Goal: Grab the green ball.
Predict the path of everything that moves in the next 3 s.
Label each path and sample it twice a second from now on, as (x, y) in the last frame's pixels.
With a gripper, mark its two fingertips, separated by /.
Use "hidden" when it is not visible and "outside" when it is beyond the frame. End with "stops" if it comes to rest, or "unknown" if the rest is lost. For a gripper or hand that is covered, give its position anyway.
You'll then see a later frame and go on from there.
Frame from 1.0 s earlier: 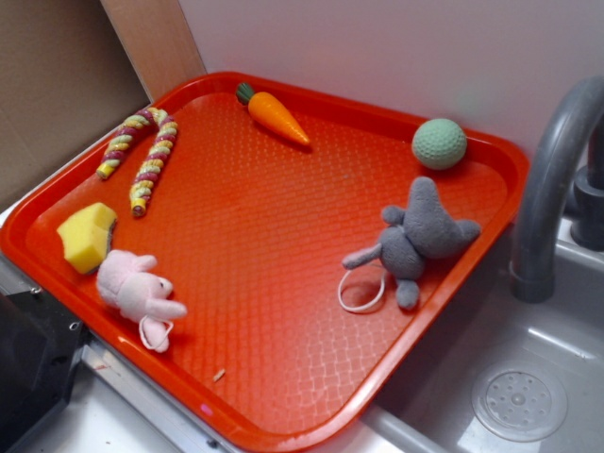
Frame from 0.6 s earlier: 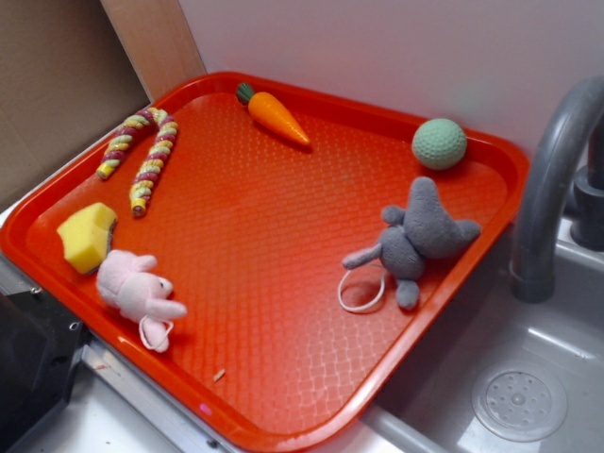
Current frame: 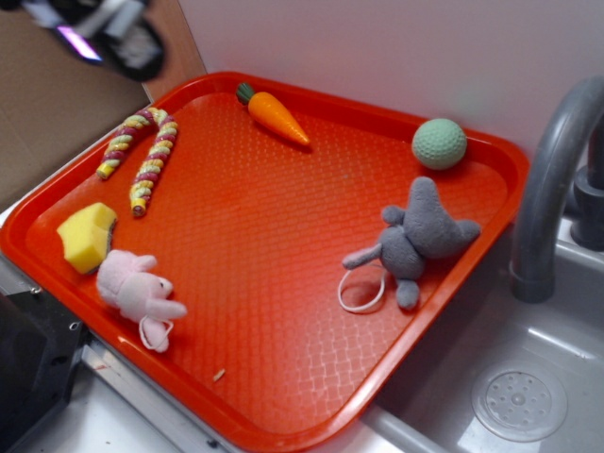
green dimpled ball: (439, 143) (439, 143) (439, 143) (439, 143) (432, 143) (404, 137) (361, 127)
robot's right gripper: (124, 59)/(159, 71) (299, 98)/(364, 120) (376, 127)/(448, 148) (417, 122)/(490, 143) (421, 136)/(488, 156) (422, 157)/(467, 171) (315, 88)/(359, 101)

